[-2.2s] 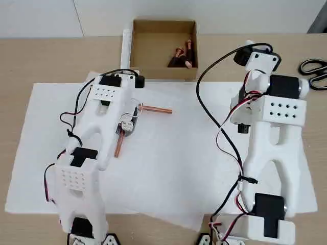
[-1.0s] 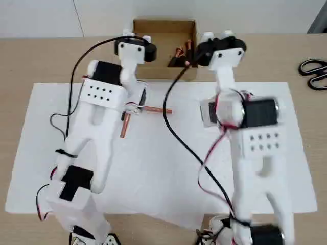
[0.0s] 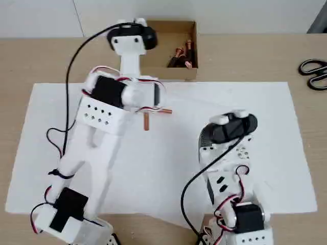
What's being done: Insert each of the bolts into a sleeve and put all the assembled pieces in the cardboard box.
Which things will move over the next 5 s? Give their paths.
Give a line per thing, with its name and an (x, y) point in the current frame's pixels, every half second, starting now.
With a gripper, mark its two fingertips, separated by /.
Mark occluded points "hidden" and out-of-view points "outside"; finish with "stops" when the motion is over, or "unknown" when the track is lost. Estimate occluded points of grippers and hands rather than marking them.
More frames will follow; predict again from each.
copper bolt: (146, 113) (159, 63) (150, 92) (181, 108) (186, 112) (184, 115) (184, 119) (183, 122) (184, 125) (185, 129) (185, 135)
left gripper: (142, 99)/(151, 99) (154, 61)/(166, 61) (145, 91)/(156, 90) (176, 106)/(187, 107) (181, 110)/(192, 111) (179, 113)/(190, 114) (178, 117)/(189, 118) (178, 120)/(189, 122) (178, 123)/(189, 125) (179, 128)/(191, 131) (176, 133)/(192, 141)
right gripper: (205, 129)/(217, 128) (193, 137)/(205, 134) (193, 138)/(205, 135) (179, 146)/(191, 142) stops

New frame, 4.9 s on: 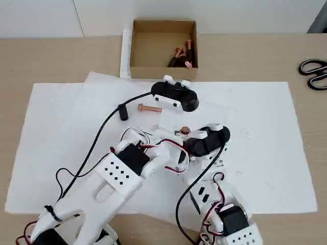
copper bolt: (185, 134) (185, 141) (190, 140) (218, 119) (209, 83) (192, 45) hidden hidden hidden hidden hidden
left gripper: (177, 132)/(192, 137) (170, 137)/(195, 158) (105, 124)/(141, 126) (55, 133)/(93, 124) (46, 136)/(84, 127) (48, 136)/(86, 130) (49, 137)/(87, 132) stops
right gripper: (180, 145)/(192, 141) (181, 145)/(193, 141) (183, 142)/(195, 139) (211, 120)/(223, 118) (203, 87)/(215, 85) (188, 52)/(197, 50) (175, 53)/(185, 51) (171, 54)/(180, 52) (169, 60)/(180, 58) (169, 57)/(183, 54) (171, 56)/(187, 53)

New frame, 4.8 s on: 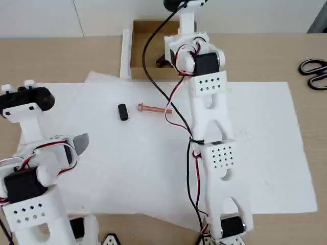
left gripper: (49, 138)/(88, 133) (49, 138)/(88, 133) (49, 138)/(88, 133) (59, 127)/(98, 124) (69, 116)/(107, 115) (79, 105)/(117, 106) (126, 100)/(157, 103) (133, 107)/(162, 100) (140, 115)/(166, 97) (141, 116)/(163, 99) (144, 117)/(156, 105)
right gripper: (168, 55)/(183, 52) (176, 57)/(193, 55) (188, 86)/(205, 83) (196, 92)/(212, 90) (203, 97)/(219, 96) (211, 103)/(226, 103) (221, 110)/(237, 111) stops

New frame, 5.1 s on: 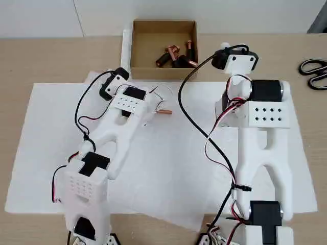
copper bolt: (155, 111) (153, 115) (158, 112) (131, 107) (99, 139) (101, 148) (102, 153) (104, 152) (107, 149) (110, 149) (113, 151)
left gripper: (144, 117)/(155, 106) (146, 117)/(152, 109) (152, 108)/(158, 104) (125, 101)/(132, 99) (96, 136)/(104, 138) (98, 147)/(105, 150) (99, 149)/(106, 151) (101, 150)/(107, 150) (104, 147)/(111, 147) (107, 144)/(114, 145) (109, 141)/(116, 142)

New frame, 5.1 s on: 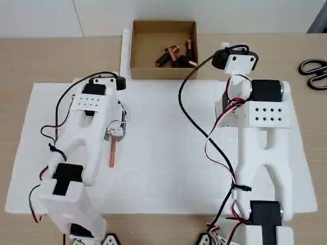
copper bolt: (113, 151) (113, 151) (113, 151) (113, 149) (102, 140) (58, 134) (50, 140) (51, 142) (52, 144) stops
left gripper: (109, 141)/(117, 141) (109, 144)/(118, 144) (109, 145)/(117, 146) (109, 143)/(117, 143) (98, 133)/(106, 133) (52, 126)/(59, 124) (43, 132)/(51, 130) (44, 134)/(52, 132) (45, 136)/(53, 134) stops
right gripper: (222, 110)/(238, 111) (222, 110)/(238, 111) (222, 110)/(238, 111) (222, 110)/(238, 111) (217, 109)/(233, 109) (195, 106)/(212, 103) (153, 102)/(170, 95) (122, 107)/(138, 98) (112, 114)/(126, 105) (115, 112)/(125, 106) (118, 111)/(127, 106)

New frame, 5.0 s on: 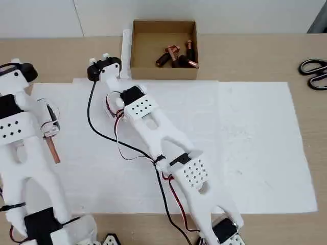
copper bolt: (52, 146) (68, 141) (86, 135) (87, 137) stops
black sleeve: hidden (150, 103) (162, 112) (162, 115) (163, 116) (163, 117) (162, 118) (161, 119) (160, 119) (161, 118) (172, 107)
left gripper: (45, 138)/(53, 136) (62, 133)/(70, 132) (82, 128)/(89, 127) (83, 130)/(91, 129) stops
right gripper: (118, 111)/(127, 106) (145, 102)/(154, 99) (156, 111)/(166, 108) (156, 114)/(167, 111) (156, 114)/(167, 111) (156, 116)/(167, 113) (155, 117)/(166, 114) (154, 119)/(166, 116) (153, 117)/(165, 115) (155, 117)/(166, 114) (166, 106)/(176, 103)

